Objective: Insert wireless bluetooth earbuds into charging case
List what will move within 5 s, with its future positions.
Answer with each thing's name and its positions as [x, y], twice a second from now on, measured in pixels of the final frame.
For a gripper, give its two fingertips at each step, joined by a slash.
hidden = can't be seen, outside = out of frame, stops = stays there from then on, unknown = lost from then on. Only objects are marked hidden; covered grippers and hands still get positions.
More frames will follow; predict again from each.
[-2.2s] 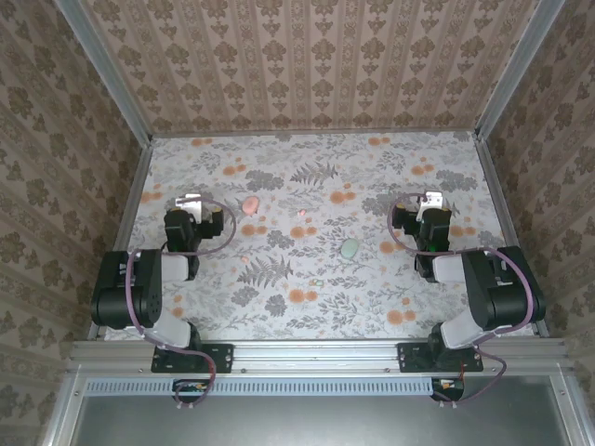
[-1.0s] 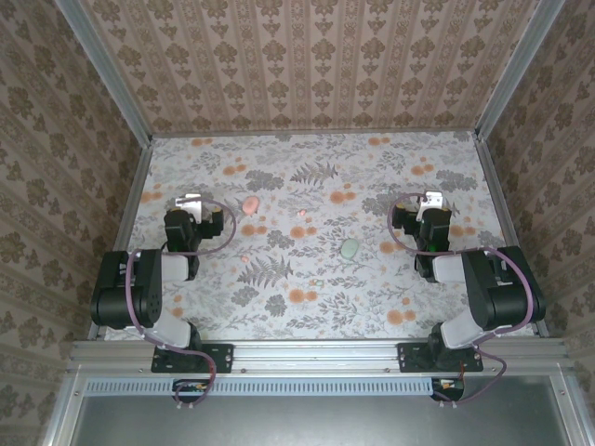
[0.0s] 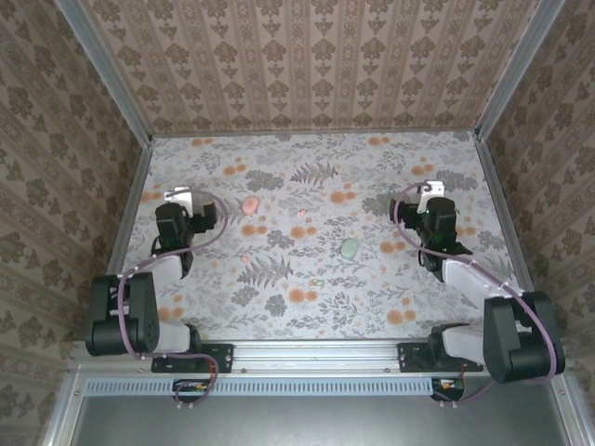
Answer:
robot's left gripper: [175, 204]/[208, 201] [237, 197]/[269, 204] [326, 234]/[348, 251] [342, 244]/[361, 260] [343, 249]/[358, 259] [312, 239]/[335, 253] [276, 240]/[301, 248] [272, 241]/[297, 249] [271, 240]/[296, 248] [255, 222]/[278, 230] [275, 225]/[287, 249]
robot's right gripper: [412, 194]/[447, 202] [390, 203]/[425, 209] [379, 218]/[412, 226] [383, 223]/[415, 233] [389, 224]/[420, 237] [387, 233]/[414, 246] [355, 234]/[386, 243] [350, 242]/[373, 248] [349, 241]/[362, 243] [348, 236]/[360, 234] [326, 237]/[335, 229]

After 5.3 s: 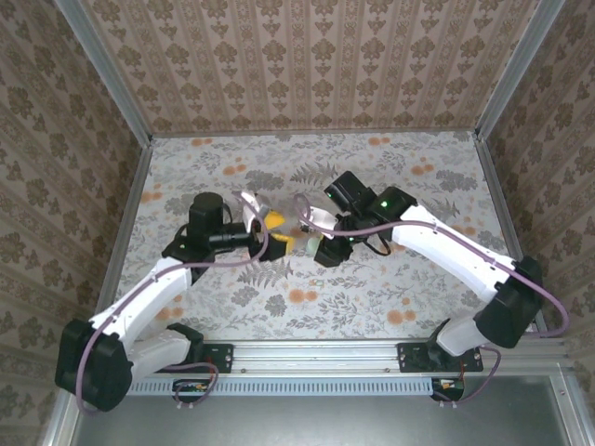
mint green charging case: [314, 245] [306, 236] [299, 227] [294, 218] [295, 211] [296, 204] [298, 200] [314, 198] [319, 203] [317, 213] [316, 216]
robot's left gripper: [286, 221]/[295, 239] [304, 220]/[312, 221] [316, 228]/[318, 226] [286, 207]/[287, 204] [292, 199]/[293, 196] [294, 199]/[294, 195] [284, 198]/[288, 190] [254, 185]/[269, 204] [296, 209]/[301, 240] [311, 202]/[316, 227] [314, 205]/[318, 225]
robot's right gripper: [323, 246]/[329, 235] [318, 231]/[325, 219] [322, 229]/[330, 216] [323, 200]/[343, 200] [306, 185]/[316, 196] [307, 185]/[309, 191] [311, 181]/[313, 187] [331, 179]/[334, 183] [330, 188]/[333, 192] [325, 198]/[328, 201] [324, 201]/[327, 204]

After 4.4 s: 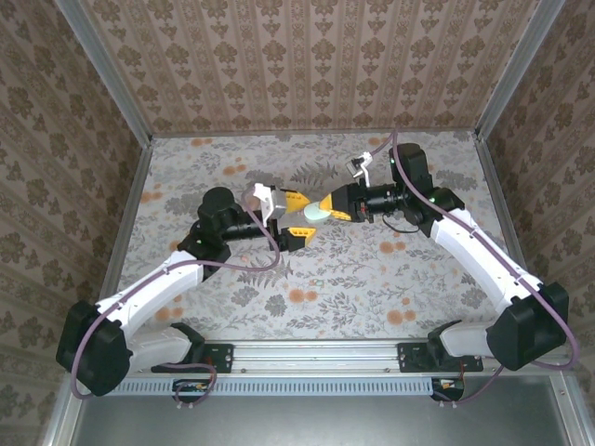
mint green charging case: [317, 212] [316, 216] [316, 216] [316, 216] [316, 216] [313, 214] [307, 208] [298, 215] [296, 223] stops
robot's left gripper: [311, 204]/[316, 230] [314, 205]/[318, 225] [314, 205]/[319, 226] [314, 205]/[319, 229] [315, 208]/[318, 227] [315, 209]/[318, 227] [315, 213]/[316, 224] [294, 214]/[295, 225] [294, 226]/[293, 237] [297, 227]/[296, 237] [299, 230]/[297, 241]
robot's right gripper: [325, 197]/[328, 200] [324, 201]/[327, 204] [324, 201]/[327, 204] [324, 201]/[326, 204] [324, 201]/[326, 204] [324, 201]/[326, 204] [321, 194]/[331, 204] [330, 209]/[347, 199] [317, 231]/[332, 211] [304, 230]/[317, 212] [303, 224]/[312, 214]

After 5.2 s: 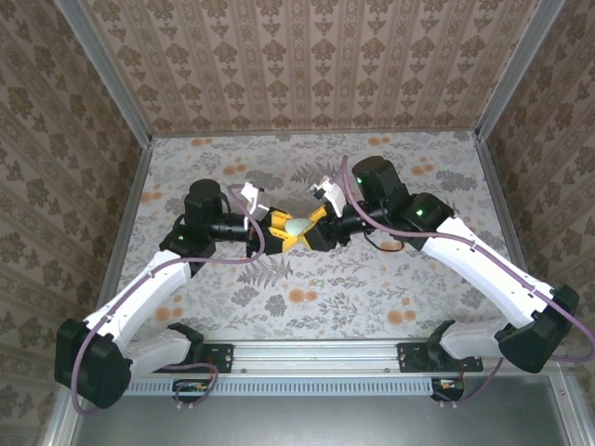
mint green charging case: [298, 227] [300, 223] [296, 218] [296, 217] [296, 217] [297, 214] [297, 211] [296, 209] [294, 207] [292, 206] [283, 204]
robot's left gripper: [299, 229]/[298, 239] [300, 230]/[299, 239] [295, 220]/[296, 229] [294, 219]/[295, 227] [294, 219]/[295, 228] [297, 222]/[297, 230] [299, 219]/[299, 226] [296, 216]/[297, 223] [296, 215]/[297, 222] [293, 212]/[294, 219] [281, 208]/[282, 215]
robot's right gripper: [304, 222]/[314, 212] [313, 200]/[327, 194] [315, 202]/[330, 197] [310, 207]/[324, 201] [302, 210]/[317, 203] [310, 194]/[326, 192] [314, 192]/[329, 193] [313, 192]/[328, 193] [311, 197]/[326, 197] [316, 194]/[331, 193] [340, 204]/[356, 207]

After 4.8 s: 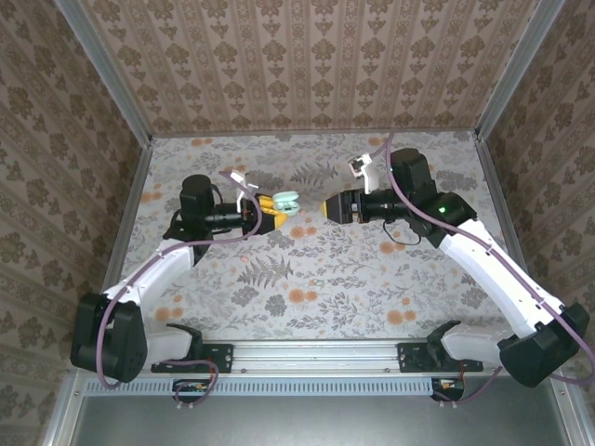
mint green charging case: [286, 203] [277, 206] [274, 210] [273, 212] stops
robot's left gripper: [285, 208]/[287, 215] [276, 211]/[278, 218] [273, 215]/[275, 222] [272, 217]/[274, 224] stops
robot's right gripper: [329, 195]/[346, 195] [342, 226]/[356, 228] [326, 268]/[332, 272] [320, 279]/[324, 281] [321, 272]/[324, 274] [325, 262]/[330, 264] [327, 267]/[329, 268] [325, 264]/[326, 264] [335, 250]/[335, 250] [326, 240]/[337, 241] [324, 252]/[335, 250]

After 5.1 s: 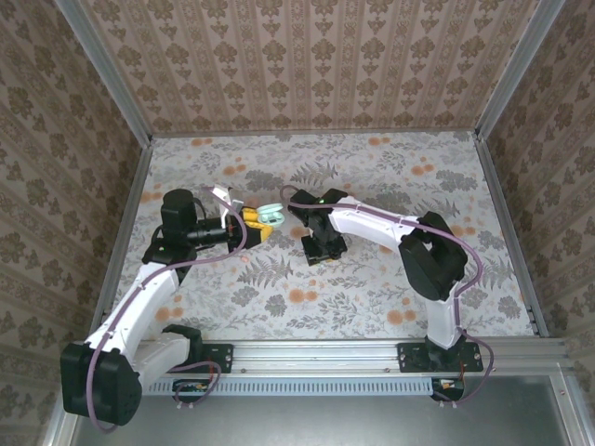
mint green charging case: [271, 215] [269, 218] [269, 218] [269, 219] [272, 220] [279, 221] [287, 223] stops
robot's left gripper: [269, 219]/[272, 227] [268, 222]/[271, 229] [268, 222]/[270, 230] [268, 222]/[270, 230] [268, 222]/[270, 230] [284, 226]/[285, 235] [286, 223]/[288, 232] [283, 220]/[286, 229] stops
robot's right gripper: [323, 252]/[334, 250] [322, 254]/[330, 252] [322, 253]/[329, 252] [324, 254]/[329, 252] [337, 247]/[339, 247] [337, 220]/[339, 220] [309, 223]/[310, 224] [348, 208]/[353, 210] [361, 195]/[368, 199] [368, 187]/[376, 190] [371, 194]/[379, 196]

